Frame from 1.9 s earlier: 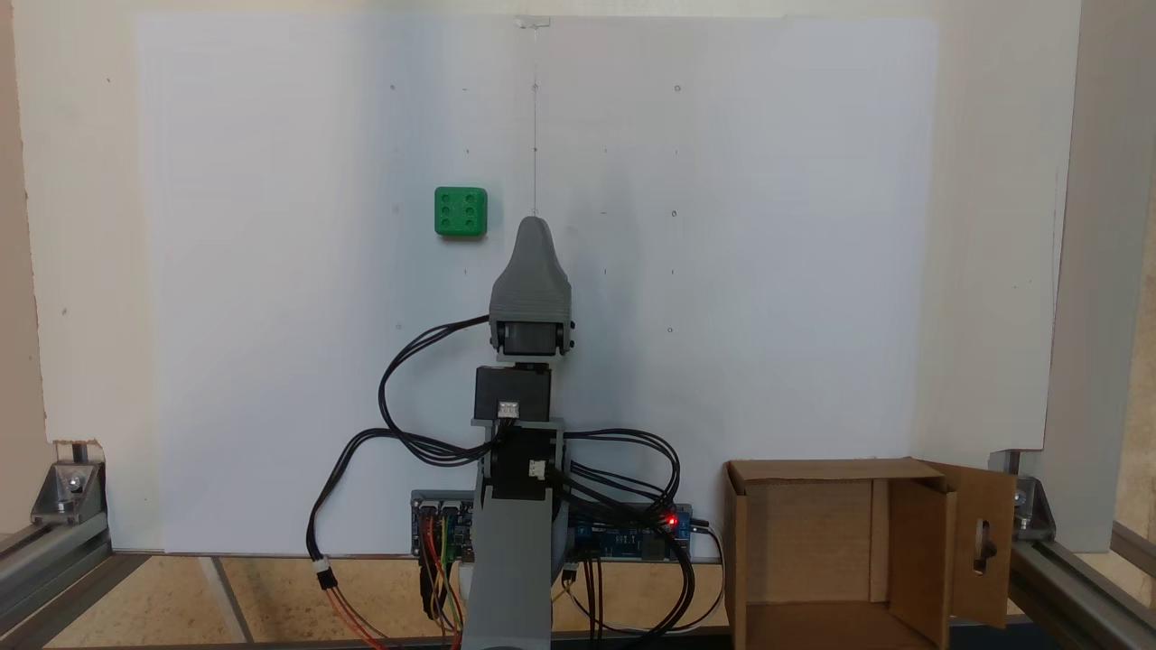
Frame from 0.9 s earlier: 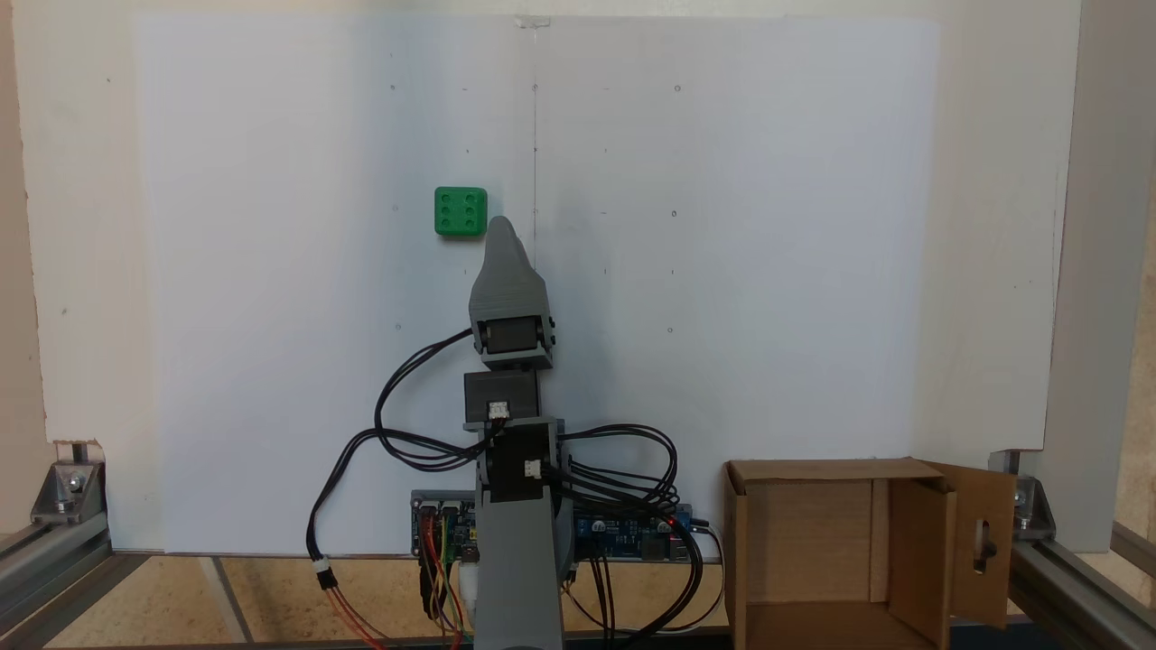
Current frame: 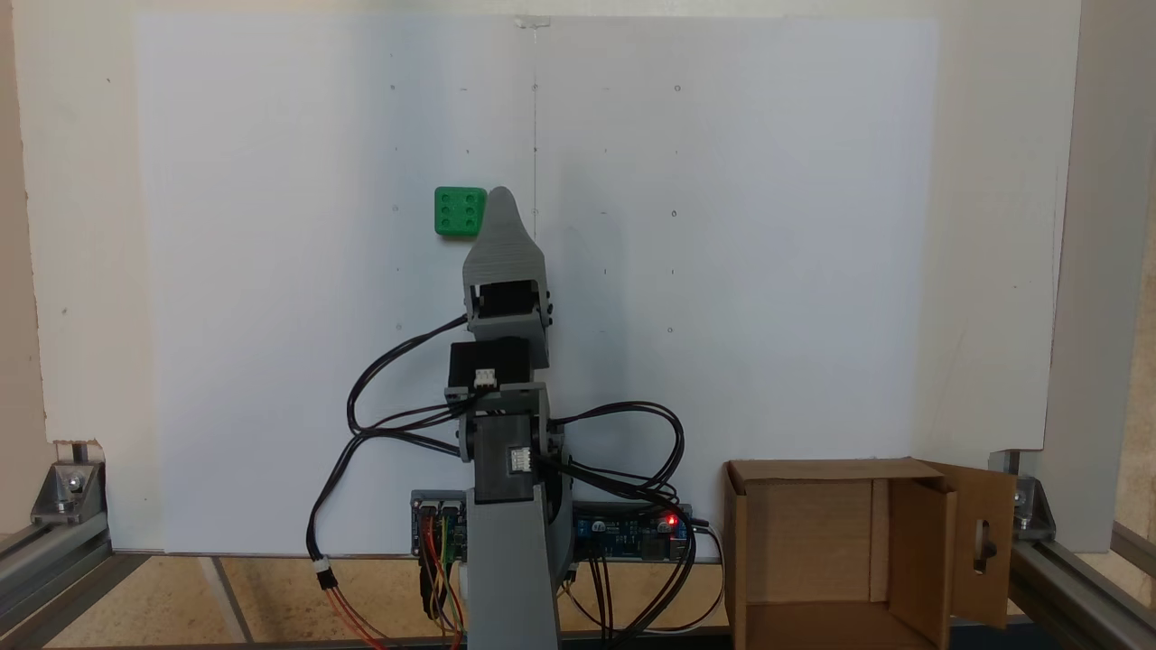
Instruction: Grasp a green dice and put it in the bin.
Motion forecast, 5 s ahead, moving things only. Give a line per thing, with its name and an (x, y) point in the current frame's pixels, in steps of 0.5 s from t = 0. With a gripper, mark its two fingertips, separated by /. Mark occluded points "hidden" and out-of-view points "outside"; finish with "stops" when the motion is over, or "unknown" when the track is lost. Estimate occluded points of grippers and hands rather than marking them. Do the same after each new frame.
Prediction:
gripper: (499, 180)/(507, 229) (502, 224)/(503, 289) (484, 233)/(472, 308) (457, 198)/(446, 275) (451, 175)/(442, 251) (449, 163)/(440, 238) (452, 162)/(442, 237) stops

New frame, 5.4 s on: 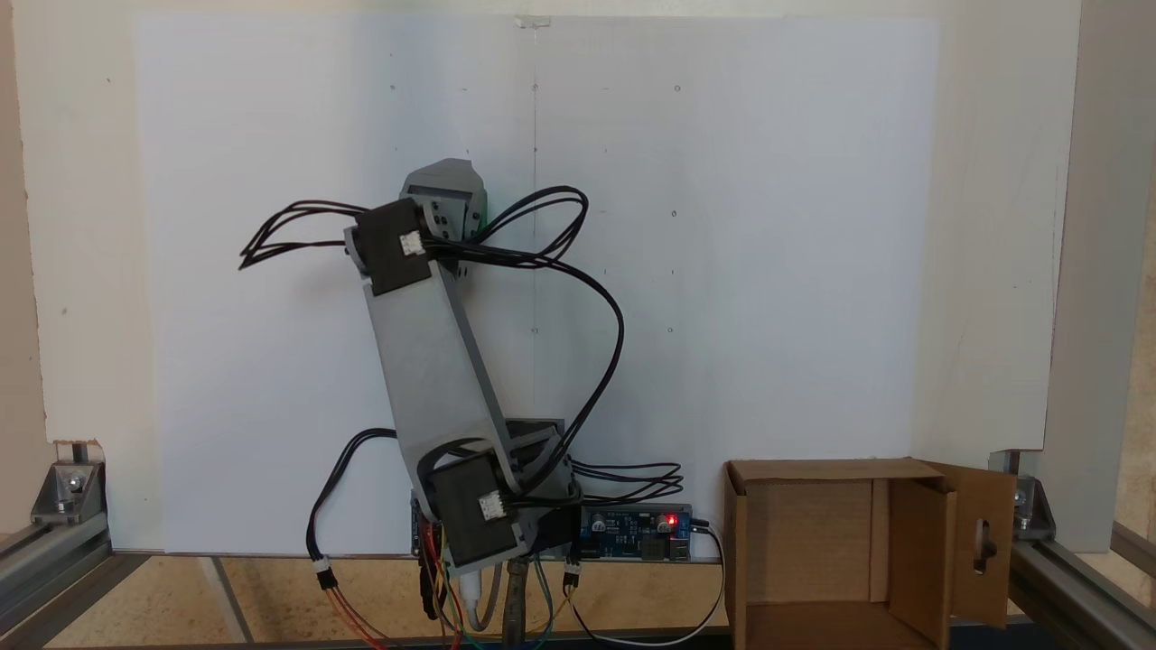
green dice: (461, 211) hidden hidden hidden hidden hidden hidden hidden hidden (735, 314) (822, 518)
gripper: (464, 167)/(453, 236) (467, 169)/(456, 237) (471, 162)/(459, 230) (474, 161)/(461, 228) (478, 165)/(465, 230) (479, 167)/(466, 229) (477, 194)/(469, 227) (478, 180)/(468, 217) (519, 175)/(501, 213) (792, 309)/(754, 330) (871, 530)/(828, 535)

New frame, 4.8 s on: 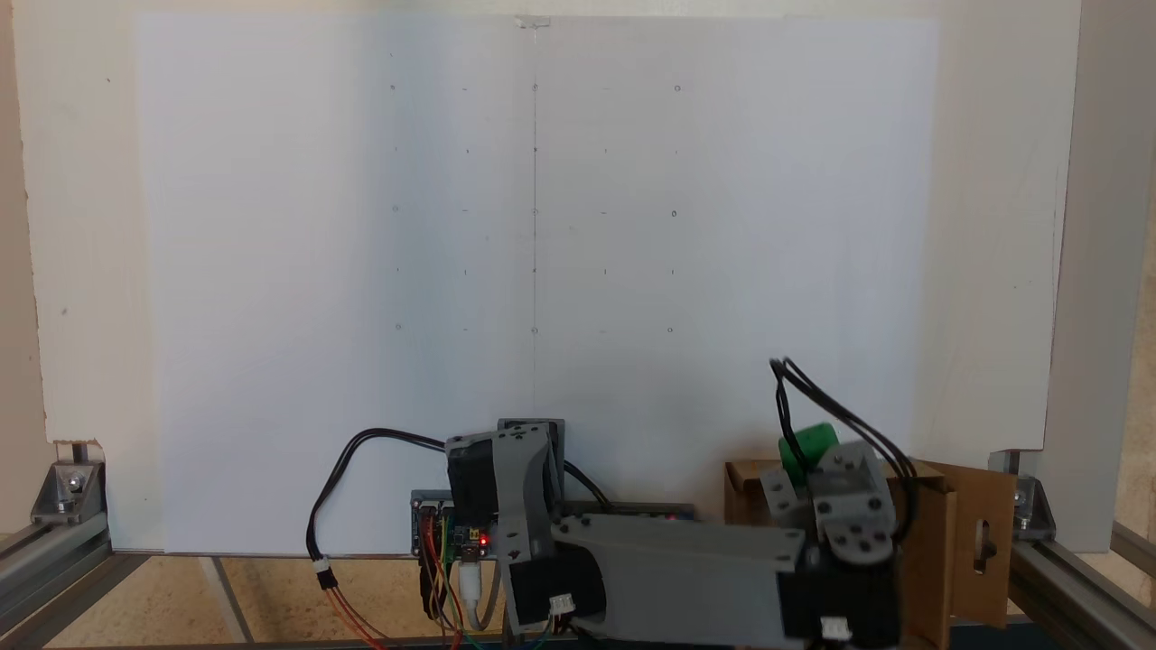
green dice: (809, 451) (837, 552) (853, 548) (860, 538) hidden (853, 531) stops
gripper: (854, 457)/(813, 468) (898, 582)/(856, 581) (901, 579)/(863, 578) (920, 560)/(857, 560) (990, 377)/(897, 376) (623, 143)/(594, 204) (509, 150)/(508, 197) (511, 162)/(510, 186) (527, 210)/(524, 203) (534, 221)/(530, 218) (535, 233)/(531, 227)

